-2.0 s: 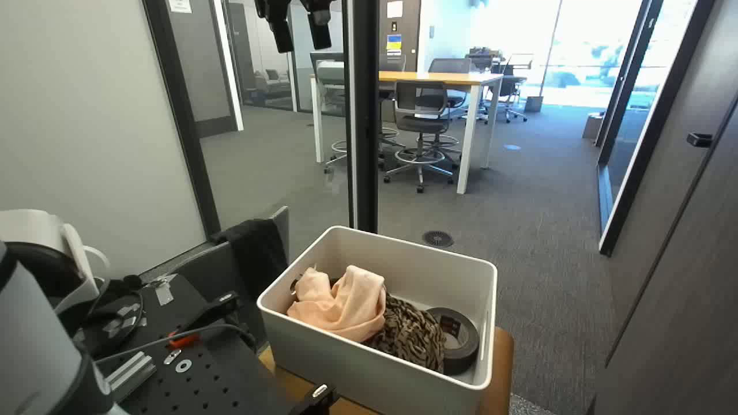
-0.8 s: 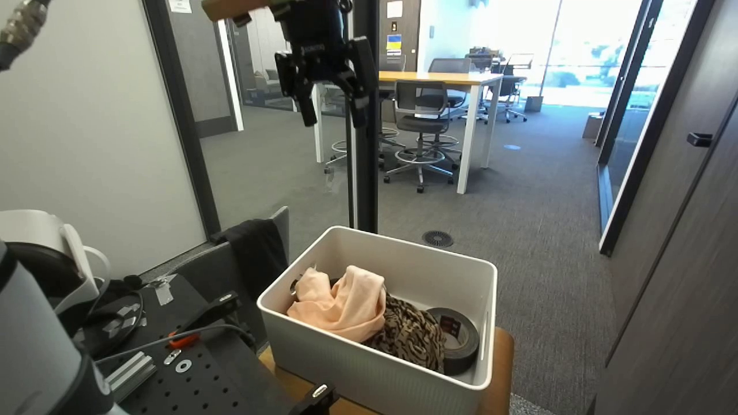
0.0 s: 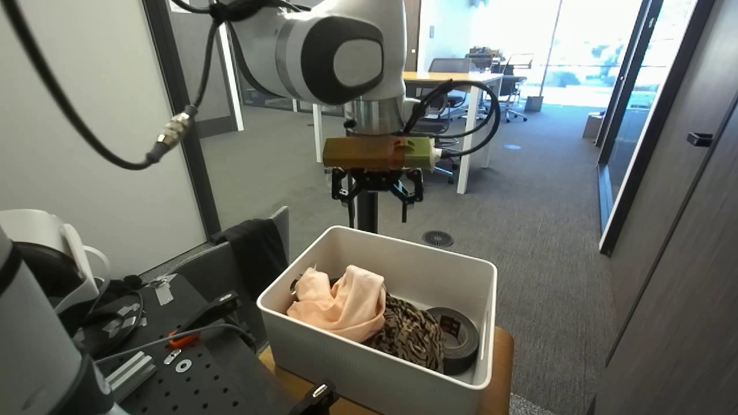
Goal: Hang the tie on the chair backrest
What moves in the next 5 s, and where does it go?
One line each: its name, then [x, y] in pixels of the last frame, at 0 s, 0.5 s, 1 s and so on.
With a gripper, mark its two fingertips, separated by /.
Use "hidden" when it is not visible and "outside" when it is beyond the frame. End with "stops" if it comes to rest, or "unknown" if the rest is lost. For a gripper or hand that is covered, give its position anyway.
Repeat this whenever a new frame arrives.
gripper: [402, 219]/[354, 219] [392, 238]/[351, 236] [384, 265]/[344, 261] [386, 279]/[348, 275] [383, 288]/[347, 282] [377, 294]/[341, 286] [376, 297]/[341, 288] [372, 298]/[343, 290] [362, 299]/[353, 296] [357, 298]/[354, 298] [354, 293]/[352, 292]

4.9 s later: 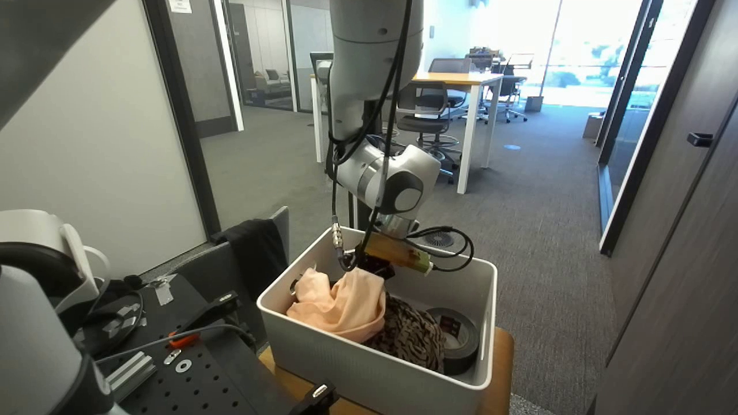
dark green dotted tie: [351, 294] [348, 282] [353, 264] [354, 232] [321, 200] [308, 179] [301, 168] [294, 167] [279, 188] [267, 205] [260, 214]
gripper: [354, 295]/[352, 294] [352, 277]/[349, 276] [347, 245]/[344, 244] [343, 205]/[341, 204] [311, 157]/[308, 157] [286, 123]/[283, 123] [285, 117]/[283, 116] [290, 139]/[288, 138] [274, 159]/[271, 159] [248, 175]/[246, 174] [226, 196]/[224, 196]

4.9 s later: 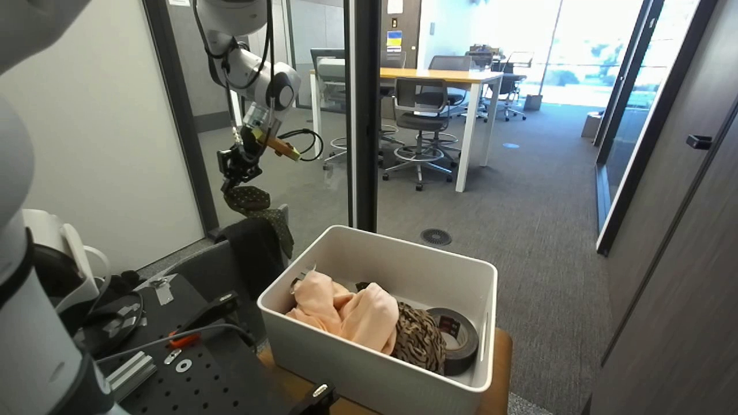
dark green dotted tie: [259, 213] [261, 219] [263, 219] [266, 220] [269, 224] [272, 228] stops
gripper: [228, 194]/[226, 193] [229, 205]/[227, 204] [236, 201]/[231, 198] [246, 199]/[227, 190] [263, 201]/[239, 190] [275, 194]/[249, 180] [304, 161]/[271, 150] [316, 129]/[275, 122] [307, 117]/[262, 112] [283, 119]/[236, 116] [271, 116]/[221, 116]

